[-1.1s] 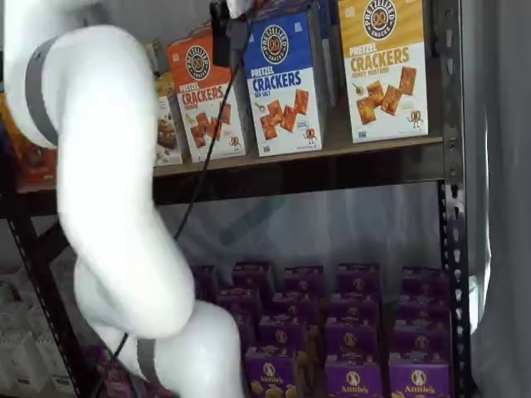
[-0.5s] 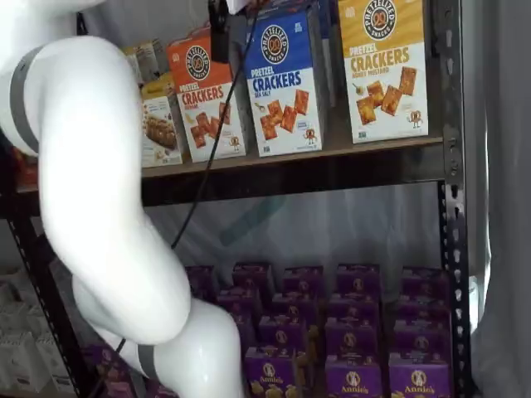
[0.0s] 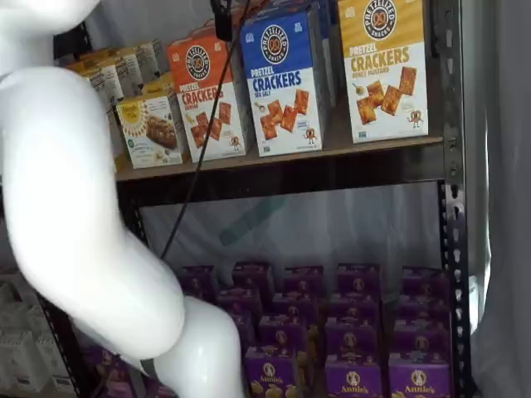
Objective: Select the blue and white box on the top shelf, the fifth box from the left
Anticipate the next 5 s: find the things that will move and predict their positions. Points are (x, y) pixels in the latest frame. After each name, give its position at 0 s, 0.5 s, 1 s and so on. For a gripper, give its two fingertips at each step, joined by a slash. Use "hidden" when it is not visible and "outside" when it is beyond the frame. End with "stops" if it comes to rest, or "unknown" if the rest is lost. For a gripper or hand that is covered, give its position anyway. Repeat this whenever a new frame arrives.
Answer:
robot gripper: (224, 40)/(240, 24) (237, 43)/(252, 26) (249, 45)/(264, 28) (262, 48)/(275, 31) (264, 47)/(276, 32) (270, 55)/(278, 41) (269, 57)/(277, 46) (269, 60)/(275, 51) (269, 61)/(275, 54) stops

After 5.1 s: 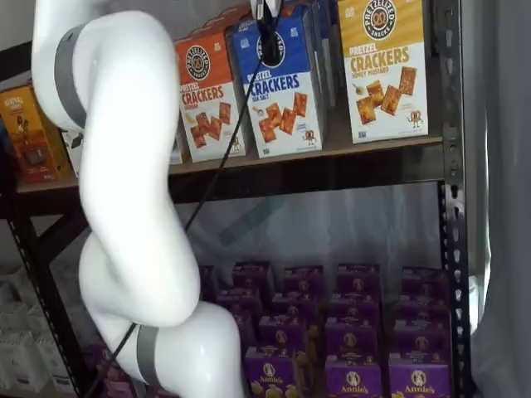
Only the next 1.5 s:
blue and white pretzel crackers box: (281, 85) (276, 85) (271, 89) (265, 99)
robot gripper: (270, 65)/(275, 58) (266, 64)/(272, 57) (261, 66)/(266, 60) (255, 75)/(261, 68)

